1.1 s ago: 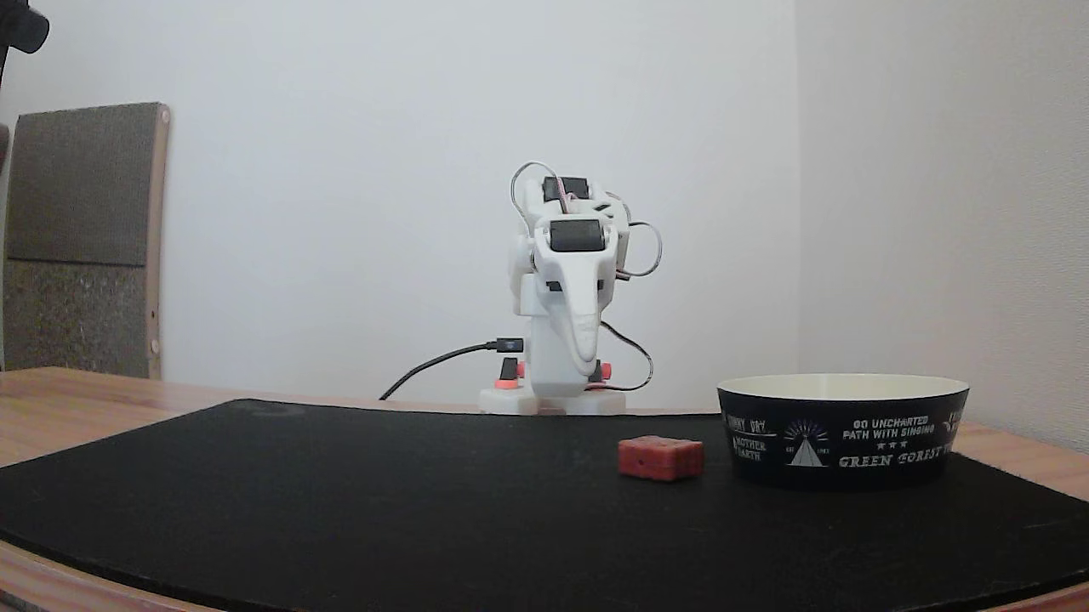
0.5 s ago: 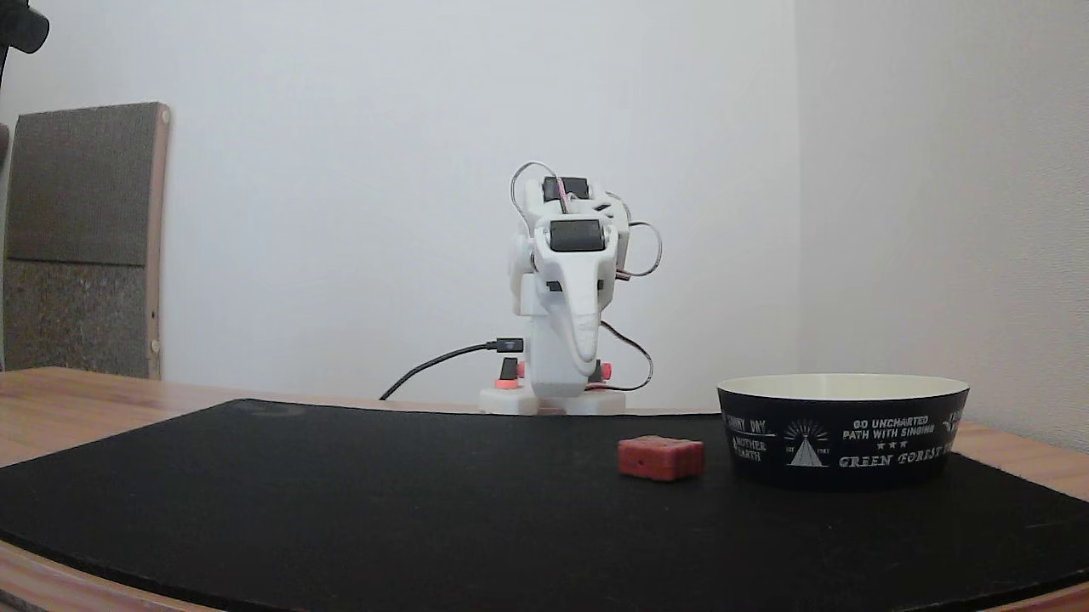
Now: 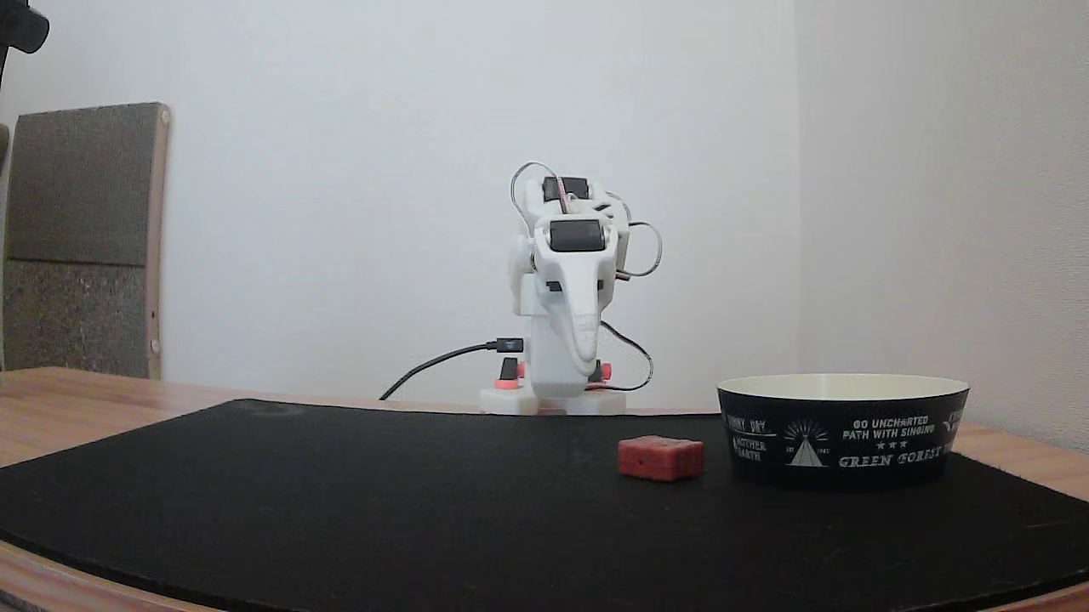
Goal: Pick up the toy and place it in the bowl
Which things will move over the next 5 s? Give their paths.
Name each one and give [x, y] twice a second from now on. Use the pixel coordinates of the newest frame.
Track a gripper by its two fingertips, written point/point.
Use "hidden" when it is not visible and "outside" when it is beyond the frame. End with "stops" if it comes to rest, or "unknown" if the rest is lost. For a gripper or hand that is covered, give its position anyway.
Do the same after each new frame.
red toy block: [660, 457] [660, 457] [660, 457] [660, 457] [660, 457] [660, 457] [660, 457] [707, 407] [785, 324] [832, 274] hidden
white robot gripper: [585, 372]/[587, 359] [585, 372]/[587, 359] [584, 372]/[582, 265] [511, 330]/[505, 253] [529, 410]/[590, 396] [611, 457]/[710, 459] [612, 469]/[710, 476] [665, 424]/[756, 419] [749, 348]/[827, 322] [760, 303]/[817, 268] [661, 304]/[688, 281]

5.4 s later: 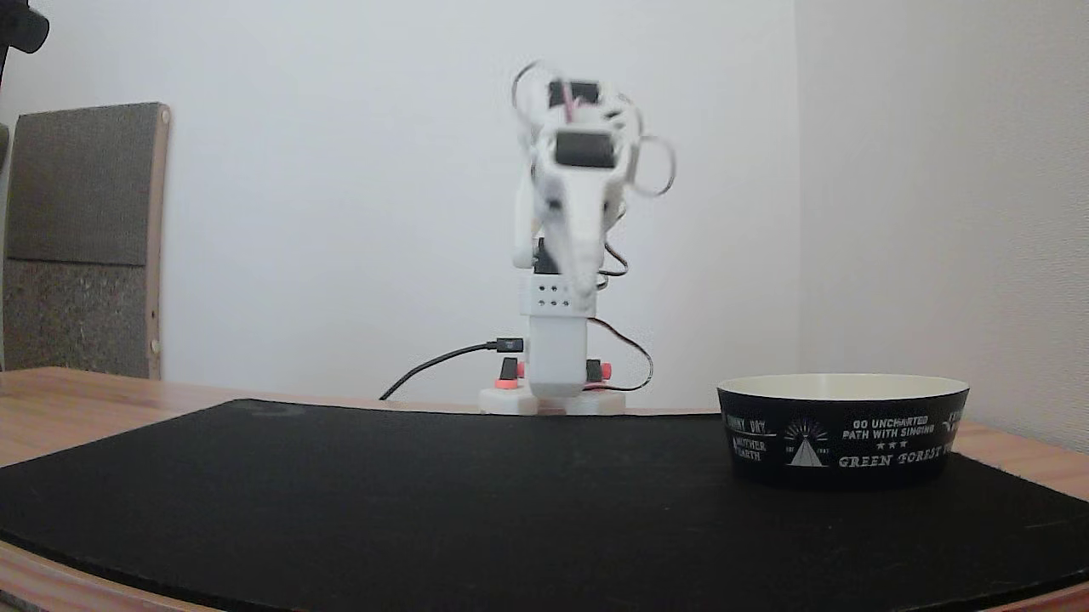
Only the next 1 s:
white robot gripper: [582, 304]/[584, 291] [590, 358]/[594, 345] [580, 370]/[581, 355]

